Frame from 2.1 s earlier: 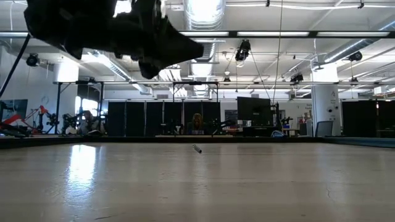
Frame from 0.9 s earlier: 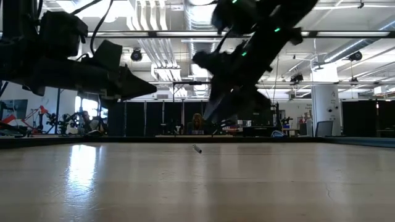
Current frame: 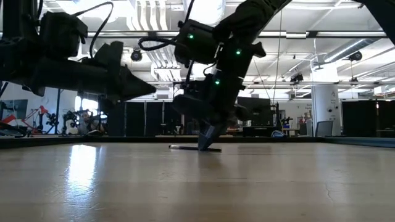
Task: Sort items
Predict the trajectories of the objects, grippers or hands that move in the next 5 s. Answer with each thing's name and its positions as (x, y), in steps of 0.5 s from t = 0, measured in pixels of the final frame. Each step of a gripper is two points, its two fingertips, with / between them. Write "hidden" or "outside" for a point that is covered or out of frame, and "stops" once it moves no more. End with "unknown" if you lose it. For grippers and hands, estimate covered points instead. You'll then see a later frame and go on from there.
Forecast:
thin black pen: (195, 149) (196, 87) (197, 25) (197, 17) (197, 26) (209, 28) (211, 25) (210, 19) (247, 8) hidden hidden
robot's left gripper: (155, 90)/(155, 90) (162, 59)/(162, 58) (183, 28)/(181, 18) (195, 14)/(194, 4) (200, 22)/(200, 21) (212, 21)/(212, 21) (214, 18)/(214, 18) (214, 16)/(214, 16) (209, 18)/(209, 6) (181, 23)/(180, 11) (173, 27)/(171, 16)
robot's right gripper: (202, 152)/(203, 152) (208, 113)/(208, 113) (201, 31)/(201, 31) (199, 19)/(199, 19) (210, 14)/(211, 19) outside/(215, 12) outside outside outside outside outside

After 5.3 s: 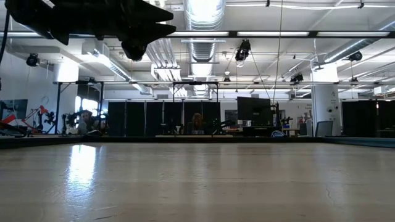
robot's left gripper: (173, 28)/(171, 17) (165, 31)/(164, 26) (145, 31)/(145, 31) (127, 41)/(127, 41) (109, 52)/(109, 52) (104, 56)/(104, 56) (105, 72)/(105, 72) stops
robot's right gripper: outside outside outside (248, 20)/(248, 20) (282, 29)/(282, 29) (304, 44)/(304, 44) (299, 68)/(299, 68) stops

